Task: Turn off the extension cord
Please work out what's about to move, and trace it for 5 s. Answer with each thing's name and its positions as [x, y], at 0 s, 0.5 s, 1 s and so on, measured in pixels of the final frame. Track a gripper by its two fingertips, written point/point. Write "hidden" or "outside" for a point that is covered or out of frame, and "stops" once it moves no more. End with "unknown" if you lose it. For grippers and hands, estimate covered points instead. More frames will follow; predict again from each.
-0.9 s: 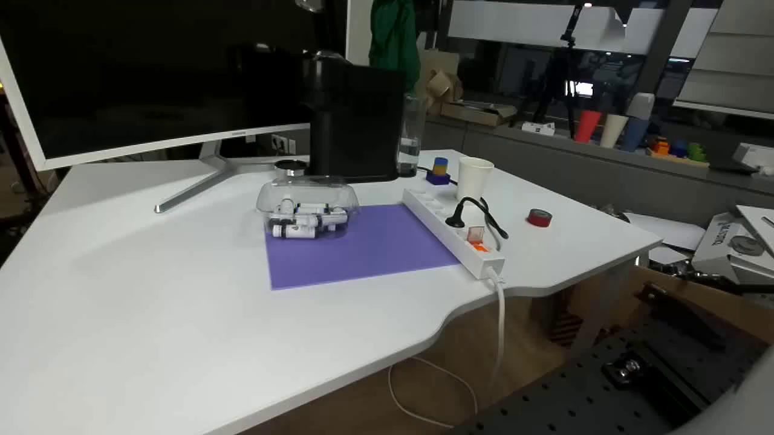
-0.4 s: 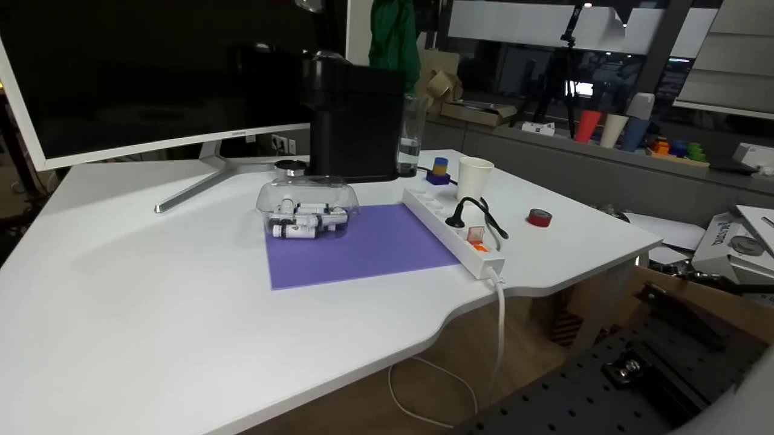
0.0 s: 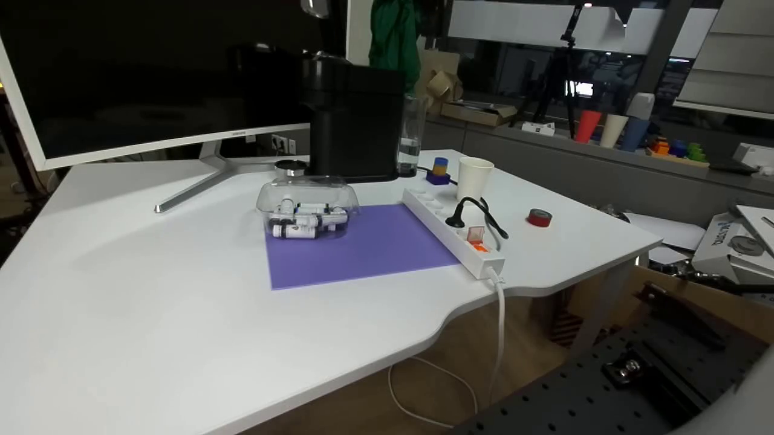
gripper: [425, 31]/[339, 45] [475, 86]/[416, 95] [468, 144]/[451, 145] [459, 185]/[459, 185] [464, 194]/[464, 194] [486, 226]/[485, 226] [483, 240]/[483, 240] [487, 243]/[487, 243] [483, 240]/[483, 241] [478, 246]/[478, 246] [476, 246]/[476, 246]

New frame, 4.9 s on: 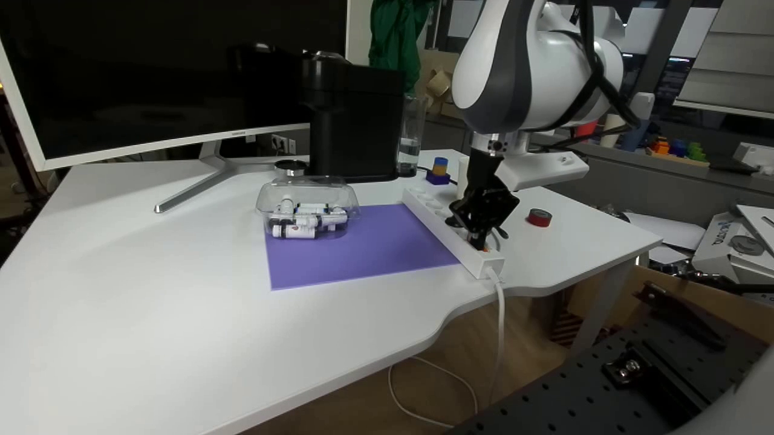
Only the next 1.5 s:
gripper: [476, 246]/[476, 246] [483, 226]/[482, 226] [504, 191]/[484, 193] [518, 158]/[473, 160]

